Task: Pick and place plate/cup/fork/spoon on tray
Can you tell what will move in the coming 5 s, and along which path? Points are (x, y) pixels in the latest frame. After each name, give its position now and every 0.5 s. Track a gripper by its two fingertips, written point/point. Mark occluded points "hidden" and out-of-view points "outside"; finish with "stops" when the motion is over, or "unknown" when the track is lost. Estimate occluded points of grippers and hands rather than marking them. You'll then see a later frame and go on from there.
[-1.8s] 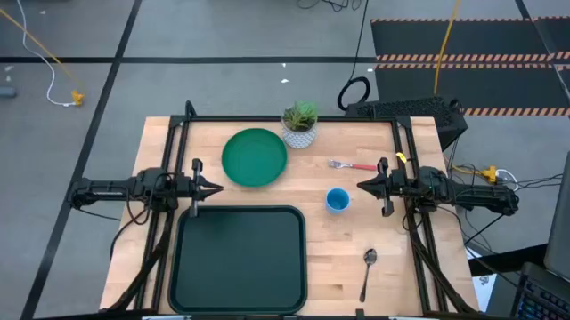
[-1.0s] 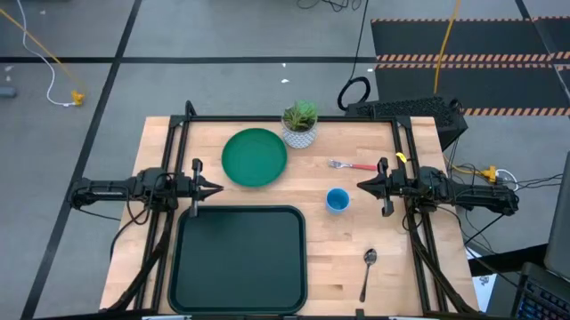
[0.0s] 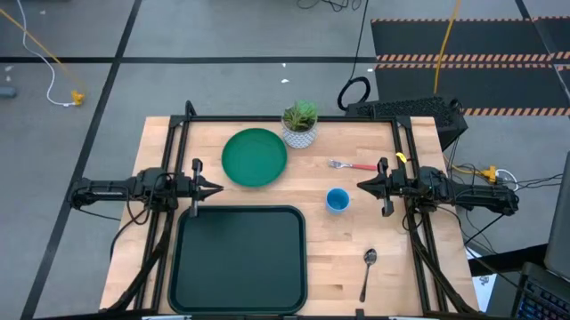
robot's left gripper: (223, 188)/(223, 190) (223, 188)/(223, 190) (223, 188)/(223, 190) (218, 183)/(218, 184) (193, 169)/(193, 170) (202, 158)/(202, 160) (252, 197)/(251, 199) (275, 215)/(274, 216) (274, 225)/(273, 226) stops
robot's right gripper: (356, 187)/(356, 187) (356, 187)/(356, 187) (356, 187)/(356, 187) (356, 187)/(356, 187) (358, 181)/(358, 181) (358, 181)/(358, 181) (354, 191)/(354, 191) (348, 192)/(348, 192) (333, 212)/(333, 206) (336, 218)/(336, 208) (335, 212)/(335, 209)

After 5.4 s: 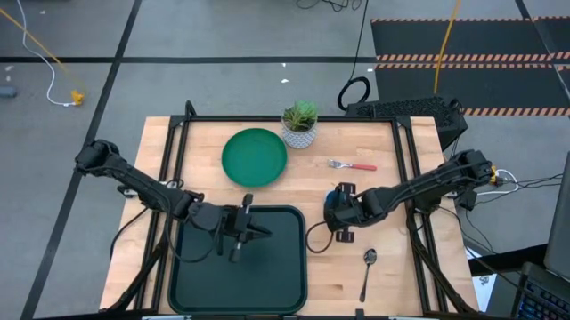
blue plastic cup: (336, 202) (317, 205) (298, 206) (281, 229) (271, 258) (274, 263) (278, 268) (282, 271) (282, 271) (283, 272) (286, 278)
robot's left gripper: (273, 234)/(272, 236) (274, 221)/(274, 223) (270, 222)/(270, 226) (269, 219)/(270, 235) (272, 238)/(266, 255) (280, 251)/(272, 269) (279, 261)/(268, 276) (279, 249)/(271, 261) (279, 252)/(271, 264) (280, 241)/(273, 253) (283, 263)/(273, 273)
robot's right gripper: (333, 213)/(333, 213) (323, 206)/(323, 206) (302, 218)/(302, 218) (284, 244)/(284, 243) (282, 266)/(282, 266) (286, 270)/(286, 270) (290, 274)/(290, 274) (294, 276)/(294, 276) (294, 276)/(294, 276) (296, 279)/(296, 279) (300, 285)/(300, 285)

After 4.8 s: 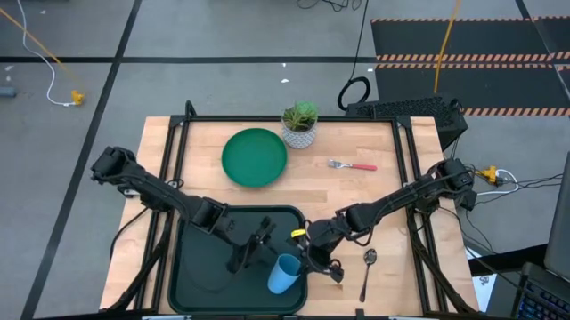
blue plastic cup: (284, 273) (288, 283) (285, 275) (278, 247) (280, 233) (279, 231) (276, 226) (277, 226) (277, 226) (274, 230) (273, 232)
robot's left gripper: (278, 254)/(269, 265) (283, 268)/(272, 278) (279, 259)/(270, 270) (276, 242)/(271, 255) (267, 228)/(268, 242) (255, 228)/(258, 242) (255, 236)/(257, 249) (252, 245)/(253, 262) (259, 233)/(264, 258) (264, 225)/(270, 252) (272, 224)/(278, 250)
robot's right gripper: (297, 278)/(297, 278) (301, 287)/(301, 287) (296, 281)/(296, 281) (286, 257)/(286, 257) (286, 243)/(286, 243) (286, 242)/(286, 242) (281, 238)/(281, 238) (281, 238)/(281, 238) (282, 238)/(282, 238) (282, 242)/(282, 242) (278, 243)/(278, 243)

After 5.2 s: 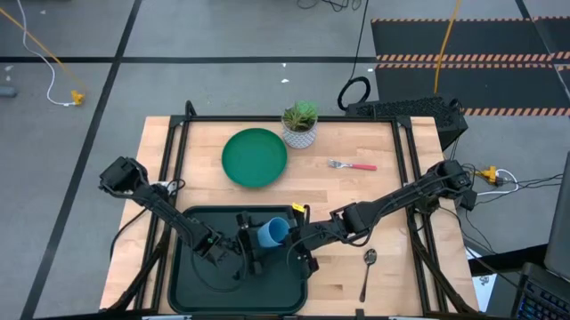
blue plastic cup: (273, 232) (271, 235) (245, 232) (228, 227) (229, 219) (242, 213) (257, 210) (268, 212) (277, 215) (287, 218) (286, 218)
robot's left gripper: (271, 224)/(277, 249) (270, 229)/(274, 247) (245, 222)/(251, 241) (229, 222)/(237, 241) (230, 214)/(239, 232) (246, 206)/(255, 224) (263, 206)/(271, 224) (261, 207)/(270, 230) (248, 206)/(257, 227) (249, 205)/(256, 222) (250, 203)/(258, 219)
robot's right gripper: (278, 245)/(278, 245) (277, 246)/(277, 244) (282, 251)/(279, 238) (270, 253)/(269, 238) (260, 236)/(259, 222) (251, 222)/(251, 208) (263, 219)/(263, 206) (273, 216)/(273, 216) (287, 224)/(287, 224) (293, 228)/(293, 228) (294, 229)/(294, 228)

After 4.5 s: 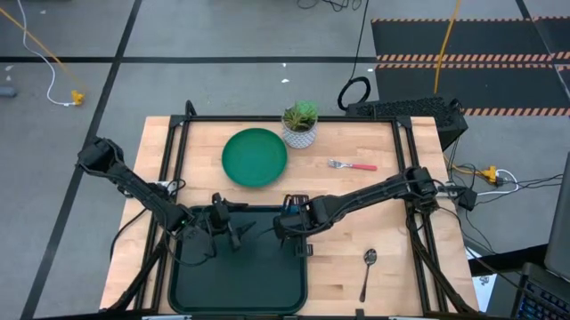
green round plate: (254, 157) (254, 157) (254, 157) (254, 157) (254, 157) (254, 157) (248, 161) (240, 171) (236, 216) (240, 254) (244, 262)
robot's left gripper: (249, 205)/(256, 222) (250, 203)/(258, 219) (250, 204)/(258, 221) (253, 190)/(258, 205) (251, 180)/(254, 192) (250, 177)/(252, 190) (248, 183)/(248, 184) (241, 198)/(241, 198) (232, 246)/(232, 247) (231, 288)/(231, 289) (236, 292)/(236, 293)
robot's right gripper: (293, 228)/(293, 228) (294, 229)/(294, 228) (290, 231)/(290, 224) (297, 227)/(296, 219) (321, 235)/(320, 226) (331, 229)/(330, 220) stops

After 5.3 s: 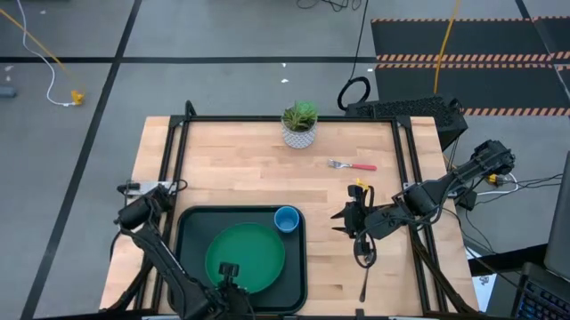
robot's left gripper: (238, 292)/(238, 293) (240, 292)/(240, 294) (242, 293)/(241, 298) (242, 296)/(241, 302) (260, 263)/(259, 268) (260, 232)/(260, 237) (250, 218)/(251, 223) stops
robot's right gripper: (332, 228)/(331, 219) (332, 228)/(331, 219) (332, 228)/(331, 219) (331, 226)/(331, 218) (333, 199)/(334, 191) (339, 172)/(342, 165) (340, 163)/(344, 157) (344, 165)/(350, 155) (349, 167)/(354, 159) (347, 171)/(349, 168) (346, 171)/(347, 169)

